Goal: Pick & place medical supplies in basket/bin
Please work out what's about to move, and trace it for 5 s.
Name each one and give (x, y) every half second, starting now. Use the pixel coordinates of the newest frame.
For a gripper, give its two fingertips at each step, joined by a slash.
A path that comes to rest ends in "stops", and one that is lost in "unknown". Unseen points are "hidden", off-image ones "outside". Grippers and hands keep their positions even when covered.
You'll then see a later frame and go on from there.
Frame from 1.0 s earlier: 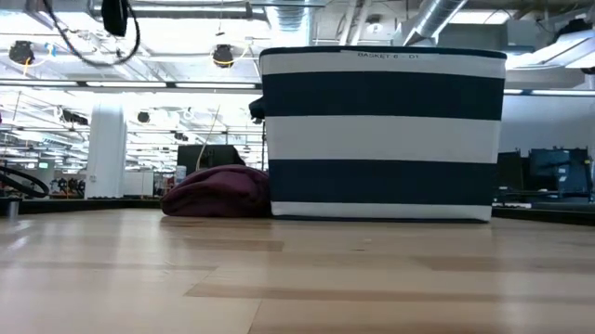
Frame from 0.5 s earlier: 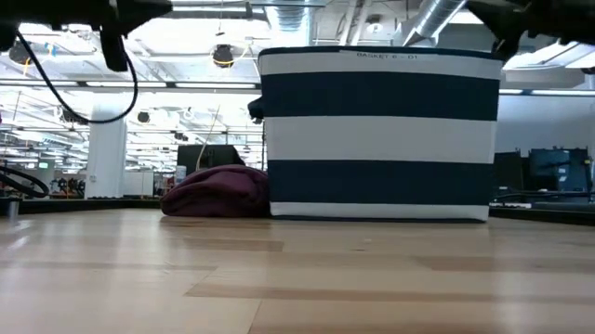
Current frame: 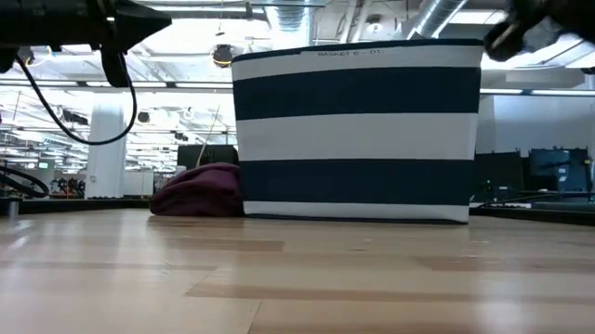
robot's left gripper: (174, 19)/(174, 19) (174, 26)/(174, 26) (171, 12)/(171, 12) (174, 15)/(174, 15) (167, 98)/(167, 98) (127, 164)/(127, 164) (133, 41)/(133, 41) (126, 82)/(126, 82) (125, 88)/(125, 88) stops
robot's right gripper: outside outside/(548, 8) outside/(570, 7) (593, 8)/(556, 27) (593, 24)/(556, 42) (593, 25)/(556, 42) (593, 25)/(556, 42) (593, 31)/(556, 48) (593, 39)/(556, 55) stops

